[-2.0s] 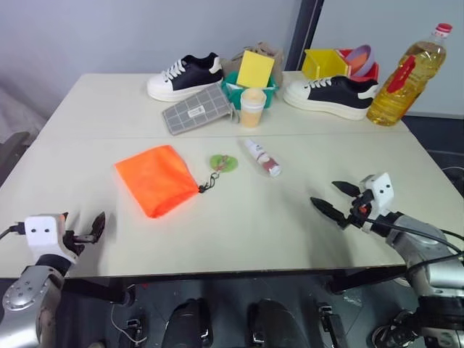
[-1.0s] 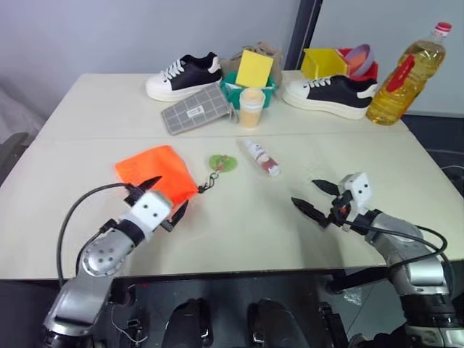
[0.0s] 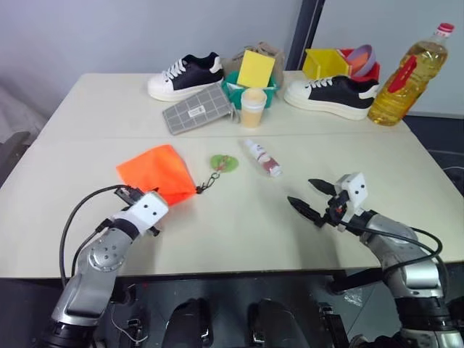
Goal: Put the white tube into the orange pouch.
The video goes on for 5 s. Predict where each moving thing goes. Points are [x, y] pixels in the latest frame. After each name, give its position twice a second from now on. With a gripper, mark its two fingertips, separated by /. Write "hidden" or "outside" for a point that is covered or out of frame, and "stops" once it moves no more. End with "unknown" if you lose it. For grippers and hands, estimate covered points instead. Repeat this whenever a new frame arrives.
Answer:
white tube with pink label: [262, 158] [262, 158] [262, 157] [246, 178] [212, 212] [197, 195] hidden [191, 208] [188, 211] [186, 215] [183, 218]
orange drawstring pouch: [157, 179] [155, 180] [155, 179] [157, 178] [160, 179] [167, 186] [174, 196] [179, 203] [179, 205] stops
green pull ring: [223, 163] [223, 163] [223, 163] [223, 163] [223, 163] [223, 164] [223, 167] [227, 178] [223, 184] stops
left gripper: [158, 188]/[163, 194] [161, 188]/[164, 192] [162, 186]/[164, 190] [166, 183]/[169, 187] [173, 182]/[179, 185] [186, 192]/[192, 194] [195, 207]/[200, 209] [175, 215]/[178, 218] [165, 214]/[173, 221] [155, 215]/[167, 226] [146, 215]/[162, 231]
right gripper: [287, 196]/[307, 180] [276, 181]/[293, 169] [267, 171]/[279, 164] [251, 190]/[261, 181] [224, 225]/[234, 211] [204, 207]/[213, 196] [196, 209]/[204, 196] [215, 229]/[229, 204] [217, 218]/[233, 197] [219, 205]/[236, 187] [221, 191]/[239, 177]

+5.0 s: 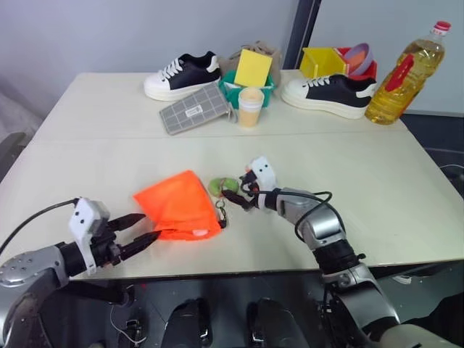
white tube with pink label: [183, 218] hidden hidden hidden hidden hidden hidden [195, 215] hidden [194, 215] hidden
orange drawstring pouch: [179, 208] [182, 211] [193, 212] [189, 212] [187, 211] [188, 206] [188, 207] [190, 207] [188, 210] [188, 213] [190, 215]
green pull ring: [224, 187] [249, 182] [277, 178] [273, 179] [271, 178] [270, 177] [270, 177] [268, 159] [260, 151] [252, 151] [257, 157]
left gripper: [146, 215]/[162, 231] [142, 193]/[160, 207] [187, 178]/[202, 197] [215, 192]/[232, 213] [235, 200]/[252, 220] [235, 194]/[250, 217] [236, 195]/[249, 222] [226, 191]/[239, 214] [236, 195]/[250, 214] [228, 189]/[240, 206] [226, 189]/[239, 207]
right gripper: [221, 191]/[239, 177] [255, 181]/[260, 179] [283, 179]/[288, 177] [280, 179]/[285, 177] [278, 178]/[283, 176] [278, 178]/[282, 175] [278, 178]/[282, 176] [276, 160]/[281, 158] [268, 152]/[274, 150] [261, 152]/[267, 149] [265, 158]/[270, 156]

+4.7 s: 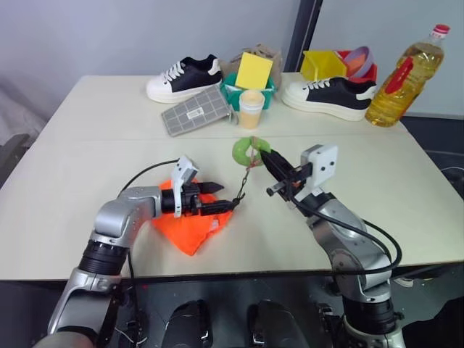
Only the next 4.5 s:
orange drawstring pouch: [190, 215] [190, 215] [191, 215] [193, 213] [191, 214] [190, 215] [189, 215] [186, 215] [181, 214] [178, 212]
green pull ring: [252, 151] [261, 162] [268, 169] [263, 164] [256, 160] [254, 160] [252, 160] [255, 157] [268, 150] [276, 151]
left gripper: [224, 187]/[237, 204] [227, 191]/[239, 209] [231, 194]/[243, 214] [237, 197]/[248, 221] [239, 198]/[248, 221] [243, 199]/[247, 220] [244, 203]/[245, 216] [239, 210]/[239, 216] [228, 217]/[228, 224] [219, 225]/[219, 232]
right gripper: [260, 152]/[265, 149] [269, 162]/[274, 160] [276, 170]/[280, 168] [272, 164]/[277, 162] [265, 160]/[271, 158] [262, 160]/[268, 157] [260, 160]/[266, 157] [264, 156]/[270, 154] [276, 150]/[282, 148] [284, 151]/[289, 149]

